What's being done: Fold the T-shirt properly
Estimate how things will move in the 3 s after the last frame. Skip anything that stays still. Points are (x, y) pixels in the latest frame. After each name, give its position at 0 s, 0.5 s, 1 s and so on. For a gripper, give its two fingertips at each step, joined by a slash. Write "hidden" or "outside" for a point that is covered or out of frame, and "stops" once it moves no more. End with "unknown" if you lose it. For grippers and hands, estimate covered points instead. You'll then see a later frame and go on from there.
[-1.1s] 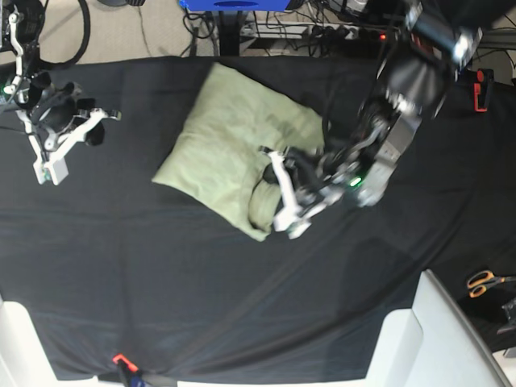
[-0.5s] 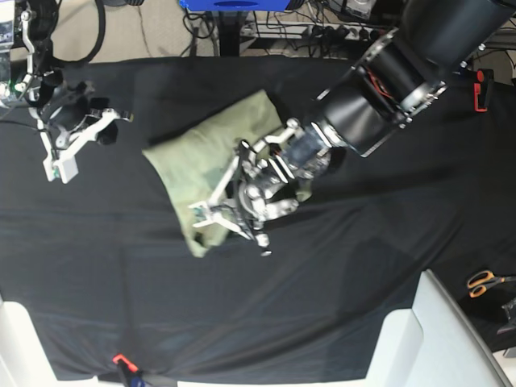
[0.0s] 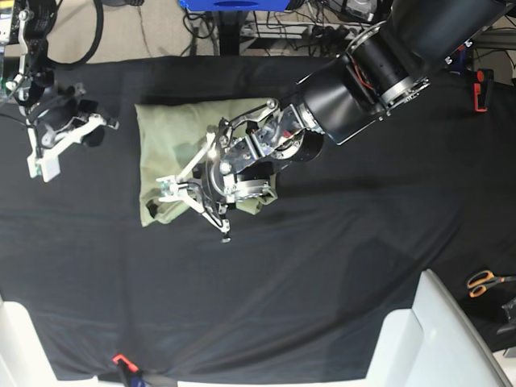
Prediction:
robot's left gripper: (200, 196)/(199, 190) (201, 196)/(200, 191) (203, 218)/(199, 186) (187, 289)/(175, 235) (300, 207)/(300, 207) (331, 34)/(331, 34) outside
robot's right gripper: (96, 147)/(96, 147) (96, 148)/(95, 148) (96, 148)/(96, 148) (99, 140)/(98, 140) (79, 120)/(78, 120) (56, 8)/(56, 8) outside

